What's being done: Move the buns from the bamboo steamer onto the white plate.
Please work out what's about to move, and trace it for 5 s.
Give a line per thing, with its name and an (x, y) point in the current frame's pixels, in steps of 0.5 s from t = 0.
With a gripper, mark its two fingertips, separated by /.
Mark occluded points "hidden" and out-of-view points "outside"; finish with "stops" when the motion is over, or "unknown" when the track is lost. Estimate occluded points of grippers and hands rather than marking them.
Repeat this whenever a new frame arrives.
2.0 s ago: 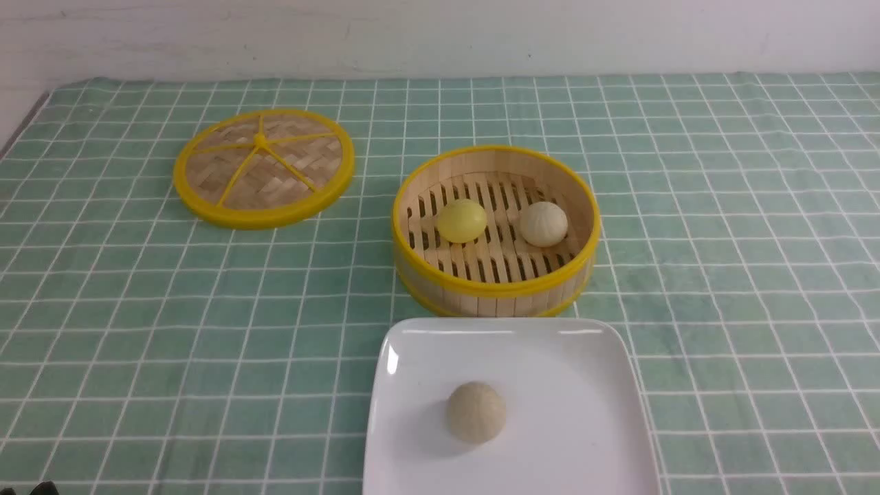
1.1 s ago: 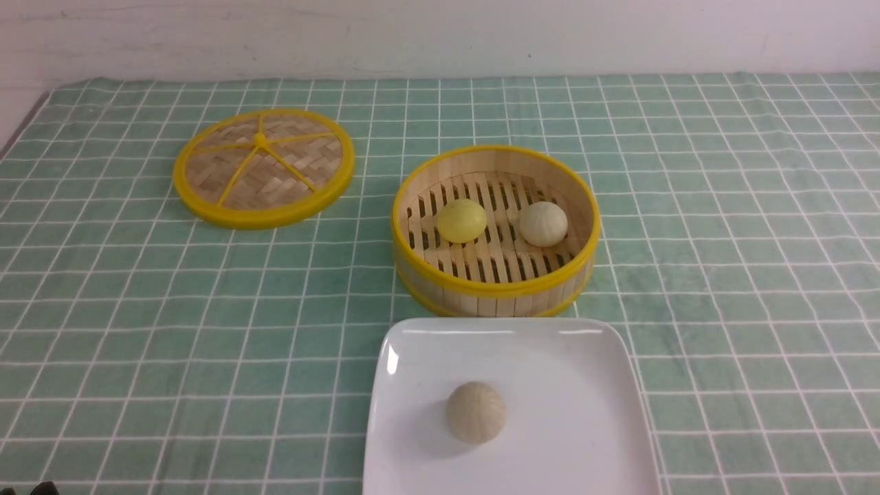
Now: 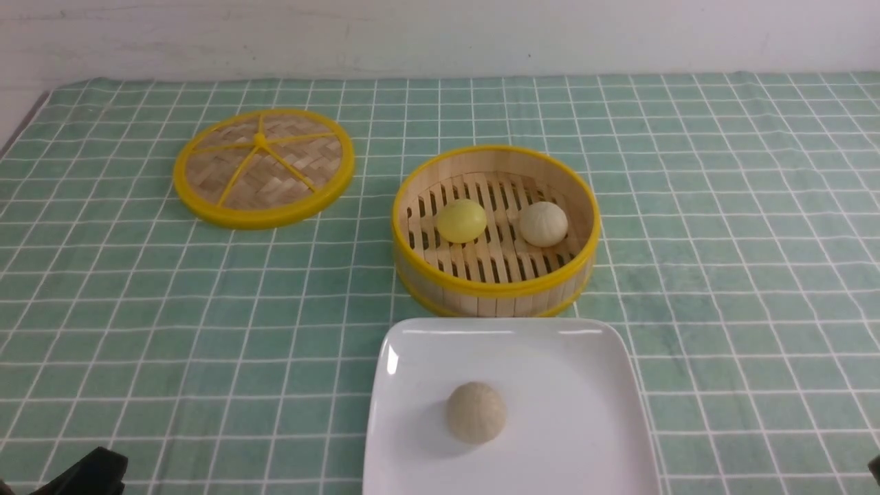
white bun: (543, 223) (543, 223) (543, 223) (544, 224) (552, 213) (570, 187) (608, 236) (581, 369) (580, 396) stops
robot's left gripper: (107, 483)/(111, 461) (73, 392)/(73, 392) outside (192, 483)/(192, 482) (183, 478)/(186, 477) (177, 463)/(181, 460) (173, 456)/(179, 453) (172, 456)/(179, 453) (162, 461)/(171, 457) (145, 442)/(157, 437) (146, 268)/(158, 262)
robot's right gripper: (878, 461)/outside outside (720, 364)/(722, 364) (561, 197)/(569, 195) (521, 212)/(549, 201) (544, 200)/(547, 199) (583, 235)/(586, 233) (560, 363)/(579, 358) (579, 336)/(615, 328) (864, 261)/(866, 260) outside

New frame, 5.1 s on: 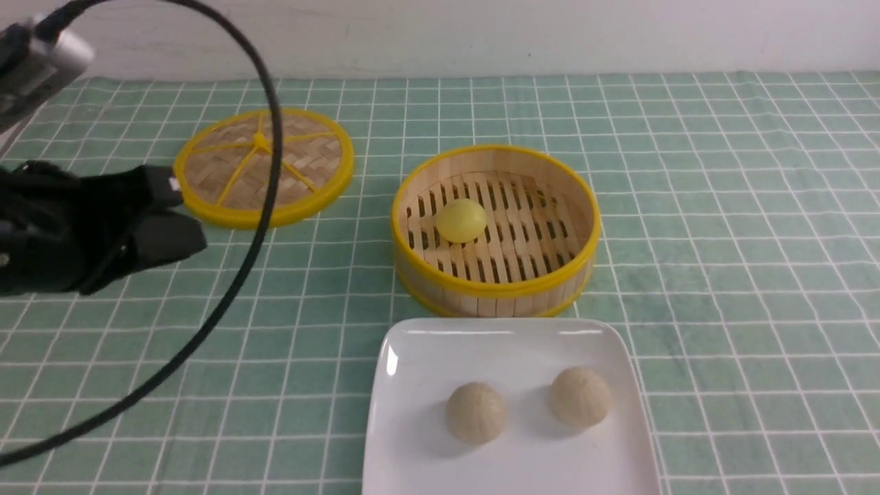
yellow bun: (462, 220) (462, 220) (462, 220) (458, 212) (430, 168) (473, 259) (515, 350) (523, 368) stops
robot's left gripper: (184, 241)/(195, 235) (366, 202)/(378, 199) (437, 187)/(477, 187) (449, 217)/(475, 217) (434, 155)/(437, 155) (432, 297)/(434, 298) (511, 348)/(522, 349) (501, 321)/(546, 327) (506, 263)/(516, 265) (509, 266)/(510, 266) (506, 271)/(508, 272)

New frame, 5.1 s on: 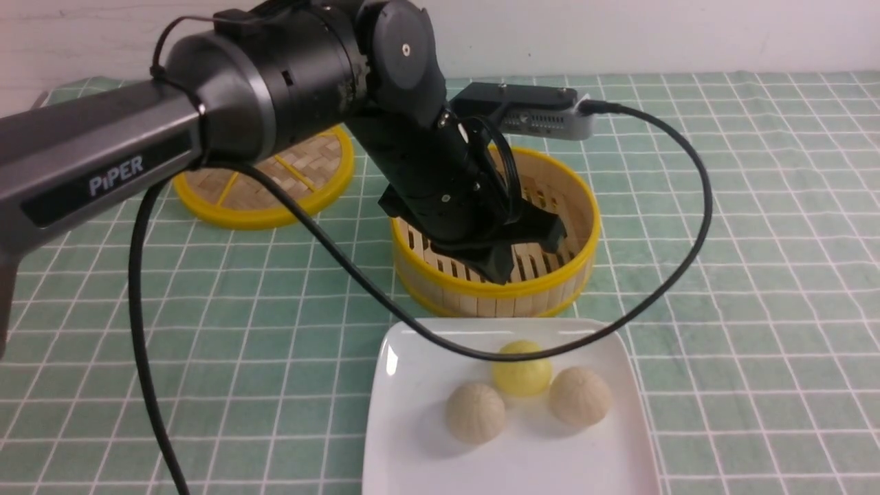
robot's left gripper: (504, 274)/(506, 274) (483, 250)/(485, 251) (377, 128)/(381, 130) (202, 190)/(209, 192) (163, 263)/(171, 266) (63, 223)/(73, 225) outside (10, 445)/(11, 445) (121, 402)/(123, 403) (104, 458)/(109, 458) (6, 491)/(13, 489)

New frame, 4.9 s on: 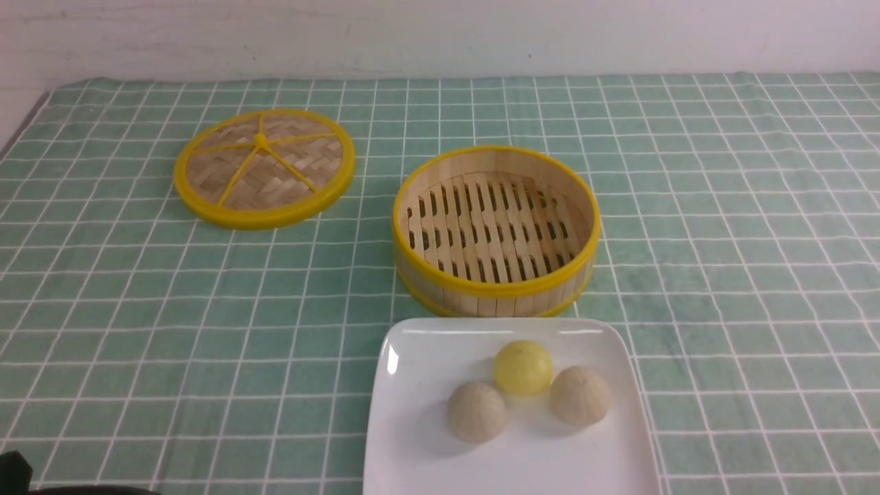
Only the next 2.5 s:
robot's left gripper: (9, 465)/(15, 464) outside stops

